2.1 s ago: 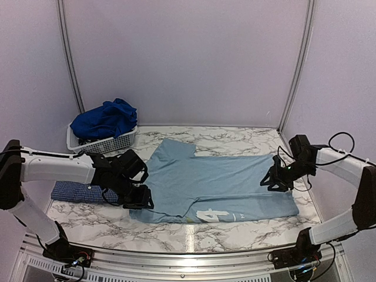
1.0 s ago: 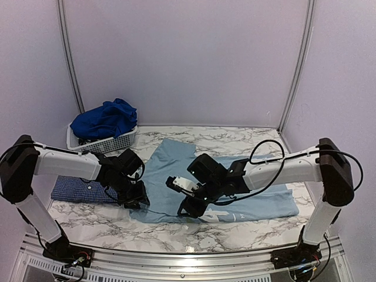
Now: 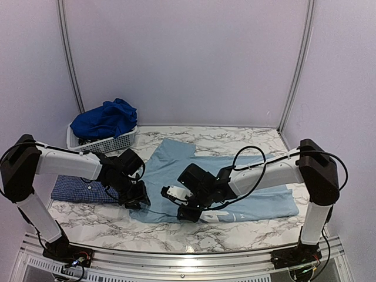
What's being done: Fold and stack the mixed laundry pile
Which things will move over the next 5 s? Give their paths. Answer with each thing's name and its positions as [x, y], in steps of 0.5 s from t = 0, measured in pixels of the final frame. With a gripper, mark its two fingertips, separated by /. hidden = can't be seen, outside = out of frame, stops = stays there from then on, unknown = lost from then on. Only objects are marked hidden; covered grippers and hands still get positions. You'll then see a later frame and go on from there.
light blue T-shirt: [210, 187] [210, 187] [210, 187] [210, 187] [210, 187] [208, 194] [207, 194] [207, 194] [207, 194] [207, 193] [201, 185]
robot's left gripper: [141, 207]/[150, 204] [147, 202]/[148, 202] [154, 182]/[154, 182] [144, 168]/[157, 161] [153, 194]/[166, 194] [138, 204]/[153, 207] [147, 140]/[164, 139] [148, 146]/[163, 146] [148, 150]/[162, 149] [161, 153]/[161, 153] [156, 141]/[156, 141]
robot's right gripper: [179, 218]/[181, 213] [179, 212]/[179, 212] [187, 191]/[187, 191] [208, 174]/[220, 169] [229, 203]/[241, 202] [229, 213]/[240, 213] [263, 159]/[273, 162] [273, 168]/[281, 169] [275, 166]/[279, 167] [275, 165]/[275, 165] [272, 159]/[272, 159]

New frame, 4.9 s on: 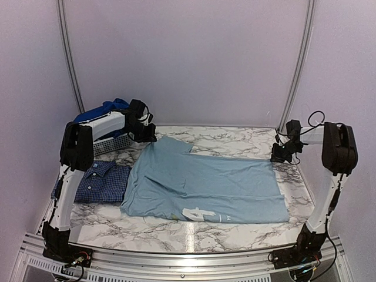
light blue T-shirt: [201, 185] [201, 184] [202, 192] [203, 196] [203, 196] [203, 196] [203, 196] [216, 194] [220, 193] stops
robot's left gripper: [156, 140]/[156, 140] [155, 139]/[155, 139] [148, 163]/[148, 163] [145, 172]/[145, 172] [146, 175]/[146, 175] [137, 171]/[149, 174] [148, 172]/[158, 175] [162, 183]/[172, 186] [154, 159]/[165, 157] [162, 168]/[167, 168] [178, 172]/[178, 172]
robot's right gripper: [271, 160]/[271, 160] [277, 154]/[277, 154] [279, 175]/[279, 175] [280, 183]/[280, 183] [282, 184]/[282, 184] [281, 167]/[288, 171] [263, 183]/[269, 185] [278, 175]/[284, 179] [276, 168]/[284, 172] [271, 168]/[279, 172] [269, 168]/[277, 172]

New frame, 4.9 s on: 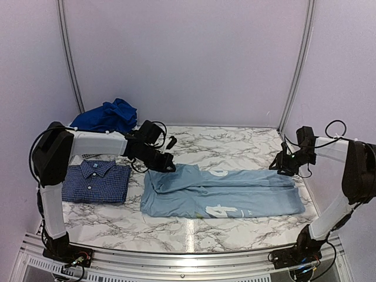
light blue T-shirt: [220, 193] [221, 194] [221, 196] [221, 196] [221, 196] [221, 196] [221, 196] [221, 196] [218, 196] [213, 196] [209, 195]
robot's left gripper: [175, 171]/[175, 171] [173, 219]/[173, 220] [171, 215]/[173, 220] [166, 221]/[168, 230] [171, 228]/[171, 229] [183, 206]/[183, 206] [180, 181]/[182, 183] [163, 165]/[181, 171] [158, 193]/[175, 196] [146, 175]/[164, 179] [145, 162]/[162, 164]
robot's right gripper: [270, 168]/[277, 172] [262, 166]/[269, 170] [218, 185]/[224, 186] [193, 204]/[196, 203] [198, 212]/[201, 212] [199, 211]/[203, 210] [219, 184]/[224, 184] [247, 179]/[254, 180] [253, 187]/[260, 188] [270, 169]/[278, 172] [280, 180]/[286, 184]

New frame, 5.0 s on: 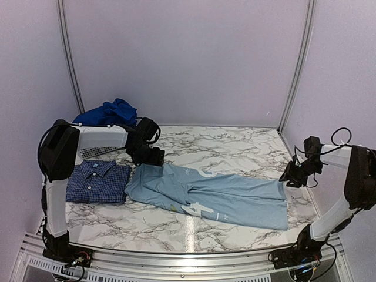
light blue T-shirt: [209, 195] [209, 195] [209, 195] [208, 195] [210, 194] [211, 192] [210, 192] [199, 192] [191, 190] [191, 188] [193, 179]
robot's left gripper: [146, 161]/[163, 163] [143, 165]/[160, 166] [139, 164]/[155, 165] [139, 160]/[158, 162] [151, 187]/[168, 191] [165, 152]/[182, 155] [166, 152]/[183, 155] [173, 161]/[188, 163] [161, 147]/[179, 149] [165, 178]/[176, 180] [171, 163]/[180, 163]
robot's right gripper: [280, 179]/[286, 184] [279, 180]/[283, 183] [288, 190]/[288, 190] [284, 168]/[292, 173] [249, 176]/[257, 179] [236, 202]/[244, 204] [231, 191]/[236, 191] [220, 214]/[223, 214] [196, 186]/[202, 187] [198, 175]/[203, 175] [205, 164]/[211, 165]

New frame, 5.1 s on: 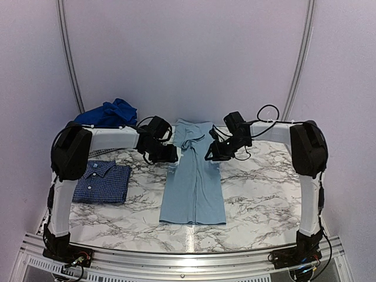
robot's left gripper: [166, 160]/[178, 160] [148, 201]/[161, 201] [147, 213]/[156, 211] [161, 219]/[168, 217] [169, 231]/[169, 231] [156, 232]/[166, 232] [151, 228]/[161, 227] [164, 229]/[167, 229] [164, 236]/[164, 236] [166, 215]/[166, 215] [174, 171]/[174, 171]
robot's right gripper: [206, 159]/[212, 160] [226, 198]/[233, 200] [227, 212]/[234, 214] [222, 218]/[227, 220] [223, 227]/[223, 227] [226, 237]/[226, 237] [226, 238]/[226, 238] [224, 237]/[224, 237] [222, 243]/[222, 243] [217, 214]/[217, 214] [221, 172]/[221, 172]

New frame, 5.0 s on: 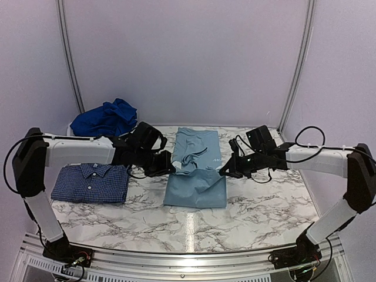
light blue T-shirt: [196, 170] [196, 165] [196, 164] [196, 164] [196, 164] [196, 164] [196, 164] [196, 164] [196, 165] [196, 174] [194, 180]
robot's left gripper: [174, 171]/[174, 171] [176, 156]/[176, 156] [171, 158]/[177, 155] [165, 159]/[176, 157] [174, 195]/[182, 192] [155, 194]/[164, 191] [159, 194]/[167, 192] [169, 194]/[172, 193] [169, 195]/[172, 194] [169, 206]/[169, 206] [166, 215]/[166, 215]
robot's right gripper: [221, 172]/[221, 172] [217, 158]/[217, 158] [214, 154]/[218, 156] [214, 151]/[220, 154] [208, 195]/[212, 198] [223, 186]/[228, 189] [225, 194]/[231, 196] [222, 194]/[225, 195] [221, 196]/[223, 197] [225, 205]/[225, 205] [230, 211]/[230, 211]

